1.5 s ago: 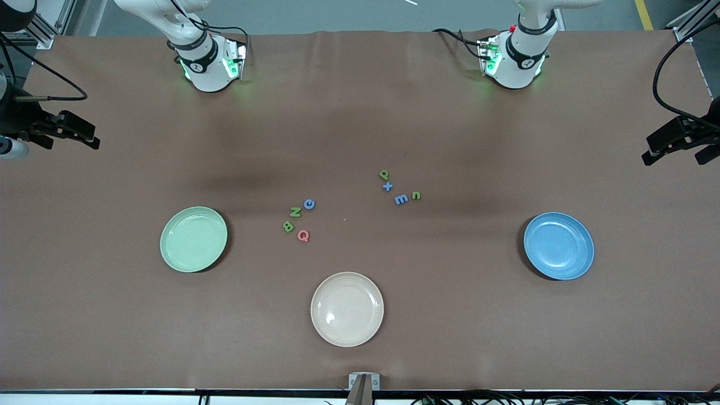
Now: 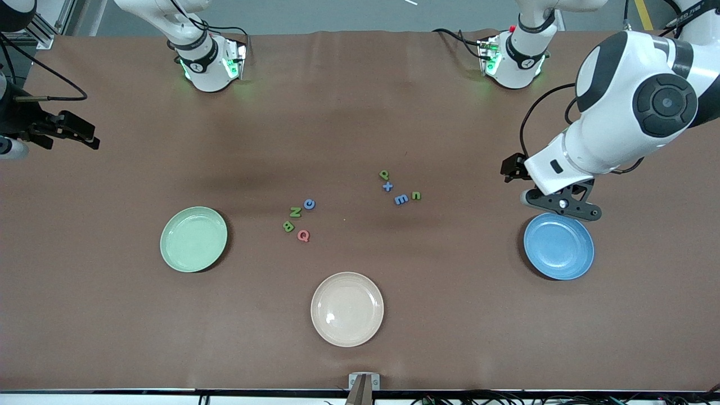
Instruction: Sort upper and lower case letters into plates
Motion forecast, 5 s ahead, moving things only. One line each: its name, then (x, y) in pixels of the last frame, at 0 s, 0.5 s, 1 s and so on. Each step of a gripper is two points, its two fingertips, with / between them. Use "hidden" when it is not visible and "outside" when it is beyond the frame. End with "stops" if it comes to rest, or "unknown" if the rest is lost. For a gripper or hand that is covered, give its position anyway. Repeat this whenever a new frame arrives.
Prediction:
robot's left gripper: (508, 180)/(548, 190) (512, 184)/(552, 193) (464, 183)/(501, 185) (424, 179)/(456, 178) (411, 187)/(441, 185) (408, 192)/(436, 190) (404, 195)/(429, 194) (404, 196)/(430, 195) (406, 196)/(433, 195) stops
robot's right gripper: (54, 146)/(97, 145) (52, 147)/(96, 147) (49, 147)/(93, 147) (46, 145)/(90, 145) (51, 163)/(95, 164) (80, 193)/(119, 196) (161, 217)/(192, 231) (231, 227)/(254, 246) (265, 228)/(281, 245) (275, 222)/(290, 239) (279, 220)/(293, 235)

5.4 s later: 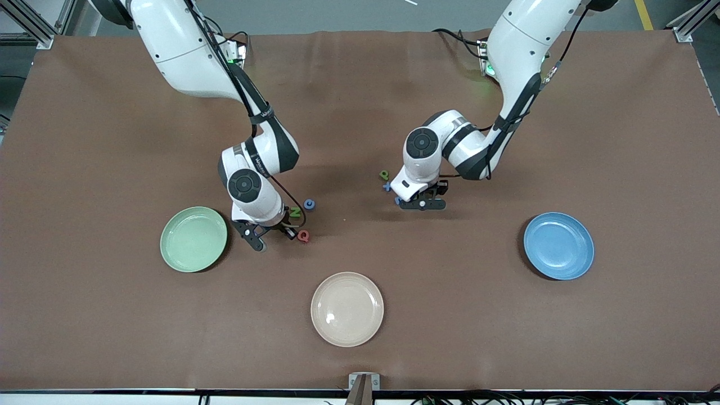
green letter B: (288, 226) (263, 233) hidden hidden hidden hidden hidden (202, 224) (202, 224) (202, 224) hidden
green letter N: (295, 211) (295, 211) (295, 211) (295, 211) (295, 211) (295, 211) (295, 211) (295, 211) (295, 211) (295, 211) (262, 223)
robot's left gripper: (413, 196)/(432, 196) (415, 196)/(428, 196) (415, 196)/(425, 196) (416, 199)/(424, 199) (429, 203)/(438, 203) (488, 205)/(498, 205) (544, 205)/(554, 207) (565, 215)/(574, 217) (564, 230)/(572, 233) (561, 230)/(569, 233) (561, 231)/(582, 239)
robot's right gripper: (283, 225)/(290, 232) (261, 230)/(268, 237) (202, 234)/(211, 239) (202, 224)/(211, 229) (189, 223)/(205, 231) (212, 220)/(235, 236) (263, 209)/(278, 231) (284, 199)/(293, 224) (288, 205)/(295, 223) (291, 210)/(294, 219) (261, 221)/(266, 230)

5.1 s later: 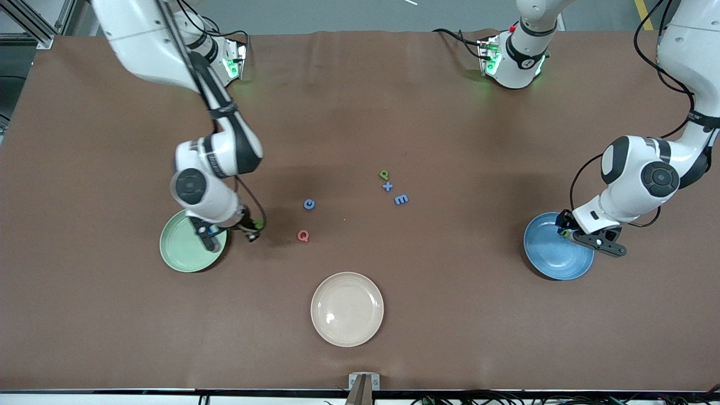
green letter N: (257, 225) (190, 231) (181, 235) (185, 234) (186, 234) hidden (186, 234) stops
robot's left gripper: (561, 231)/(586, 239) (506, 214)/(540, 218) (429, 192)/(460, 188) (406, 194)/(432, 184) (392, 197)/(416, 188) (389, 200)/(409, 192) (395, 206)/(415, 199) (389, 203)/(409, 197) (390, 203)/(405, 198) (392, 203)/(403, 199) (408, 207)/(420, 203)
robot's right gripper: (248, 223)/(253, 232) (184, 233)/(191, 239) (172, 235)/(180, 240) (175, 233)/(185, 241) (181, 228)/(202, 245) (238, 223)/(263, 239) (276, 230)/(304, 238) (282, 235)/(309, 239) (287, 234)/(312, 238) (292, 234)/(310, 237) (290, 234)/(301, 237)

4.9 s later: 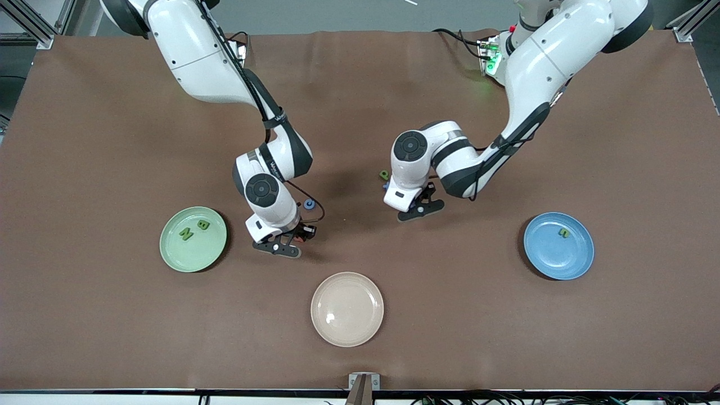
red letter Q: (300, 235) hidden hidden hidden (210, 240) stops
robot's left gripper: (405, 207)/(416, 203) (464, 209)/(478, 207) (532, 223)/(546, 225) (568, 245)/(582, 249) (566, 249)/(580, 253) (566, 250)/(579, 254) (560, 242)/(590, 250) (537, 212)/(572, 210) (473, 198)/(506, 188) (413, 168)/(444, 156) (393, 176)/(421, 163)
robot's right gripper: (293, 235)/(304, 237) (243, 237)/(254, 239) (193, 240)/(204, 240) (195, 240)/(207, 240) (201, 238)/(213, 238) (194, 235)/(222, 236) (230, 218)/(259, 227) (266, 202)/(293, 214) (285, 199)/(307, 210) (296, 198)/(314, 208) (301, 199)/(317, 207)

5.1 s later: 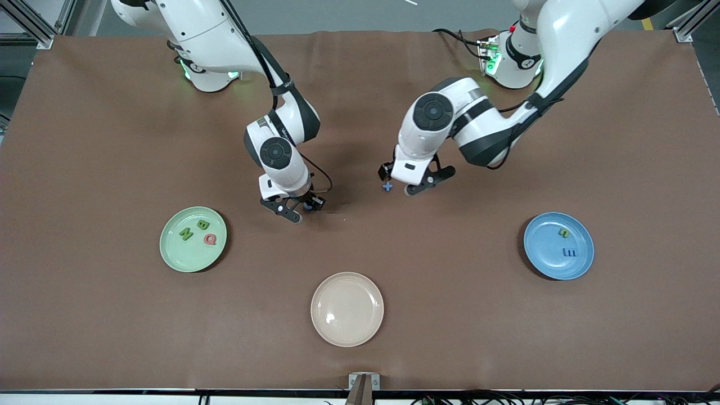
blue letter G: (309, 204) (309, 204) hidden hidden (184, 247) (189, 253) stops
robot's left gripper: (389, 177)/(416, 164) (379, 189)/(404, 175) (380, 195)/(404, 181) (375, 191)/(399, 178) (379, 194)/(403, 181) (376, 189)/(396, 178) (383, 190)/(394, 184) (384, 190)/(392, 186) (385, 191)/(392, 187) (403, 194)/(411, 190) (448, 192)/(457, 189)
robot's right gripper: (302, 199)/(316, 207) (305, 201)/(314, 205) (279, 212)/(288, 216) (206, 238)/(216, 240) (180, 247)/(191, 248) (185, 250)/(195, 251) (183, 252)/(196, 253) (170, 252)/(199, 254) (147, 238)/(179, 239) (89, 213)/(127, 217) (68, 214)/(107, 219)

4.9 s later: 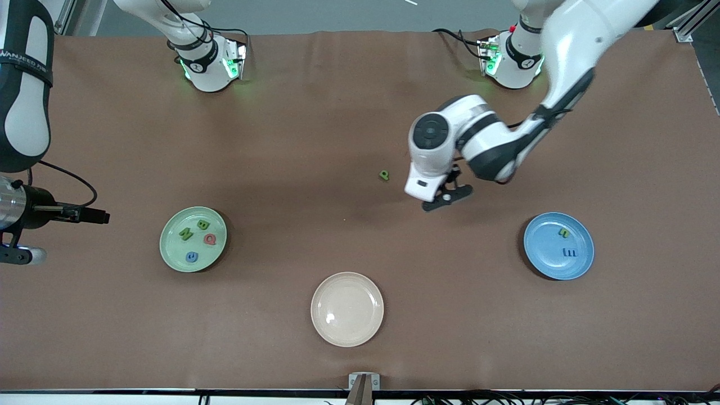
robot's left gripper: (430, 191)/(439, 187) (505, 195)/(515, 194) (537, 212)/(547, 212) (550, 224)/(559, 225) (547, 226)/(556, 227) (543, 227)/(556, 229) (528, 220)/(560, 221) (457, 182)/(489, 171) (390, 168)/(415, 151) (378, 178)/(400, 160) (376, 181)/(396, 164)
robot's right gripper: (67, 214)/(107, 218) (69, 215)/(109, 219) (58, 204)/(98, 208) (58, 185)/(98, 188) (54, 169)/(96, 172) (51, 151)/(94, 153) (50, 142)/(93, 144) (50, 144)/(93, 145) (50, 145)/(93, 145) stops

